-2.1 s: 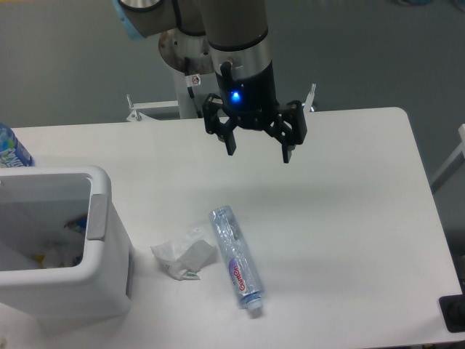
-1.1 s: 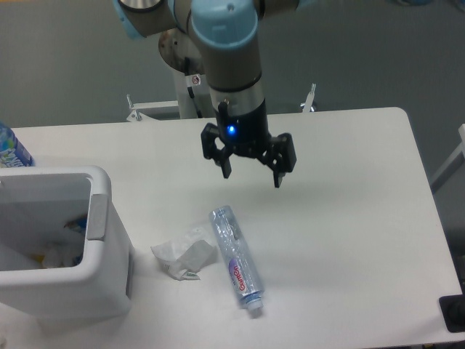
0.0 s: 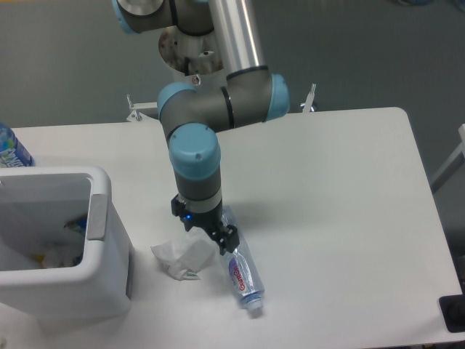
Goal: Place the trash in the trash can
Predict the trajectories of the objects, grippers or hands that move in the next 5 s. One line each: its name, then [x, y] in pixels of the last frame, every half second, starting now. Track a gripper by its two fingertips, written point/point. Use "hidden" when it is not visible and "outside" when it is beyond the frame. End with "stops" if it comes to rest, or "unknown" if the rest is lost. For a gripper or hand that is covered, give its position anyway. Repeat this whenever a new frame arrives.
crumpled white plastic wrapper: [185, 255] [184, 256] [184, 267] [185, 295] [177, 327] [121, 311] [35, 260] [59, 257] [70, 260] stops
gripper: [228, 249]/[196, 228] [217, 254]/[195, 239] [207, 255]/[207, 255] [202, 269]/[202, 269] [221, 309]/[221, 309] [154, 272]/[154, 272] [55, 220]/[55, 220] [66, 221]/[20, 198] [159, 221]/[99, 207] [241, 237]/[185, 237] [283, 264]/[233, 273]

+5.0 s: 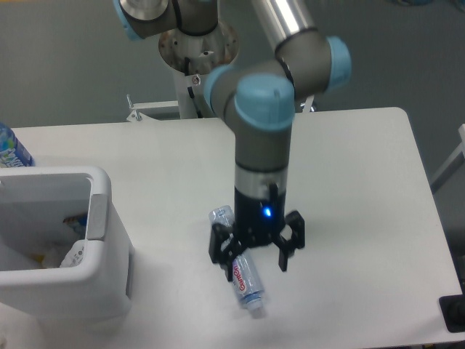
clear plastic water bottle: [237, 259] [237, 259] [237, 259] [237, 259] [237, 259] [237, 259] [237, 259] [237, 259] [241, 260] [251, 268] [261, 276]
gripper: [283, 264]/[233, 273] [298, 298]/[254, 310] [298, 302]/[258, 314] [285, 303]/[246, 314] [278, 303]/[246, 312] [273, 306]/[253, 312] [272, 306]/[254, 311] [270, 306]/[257, 310] [271, 308]/[260, 311] [286, 314]/[274, 317] [302, 322]/[287, 326]

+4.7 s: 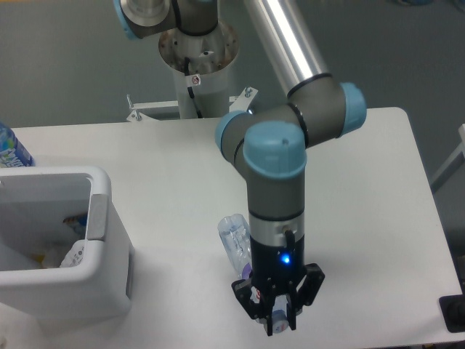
clear plastic water bottle: [254, 271] [264, 278] [216, 258] [134, 207] [99, 212] [65, 218] [37, 224] [35, 232] [32, 240] stops
gripper: [289, 324]/[276, 327] [303, 327]/[287, 331] [251, 306]/[232, 306] [138, 247]/[117, 244] [36, 227]/[15, 222] [20, 248]/[0, 243] [18, 265]/outside [7, 280]/outside [18, 271]/outside [116, 260]/[47, 253] [265, 223]/[206, 236]

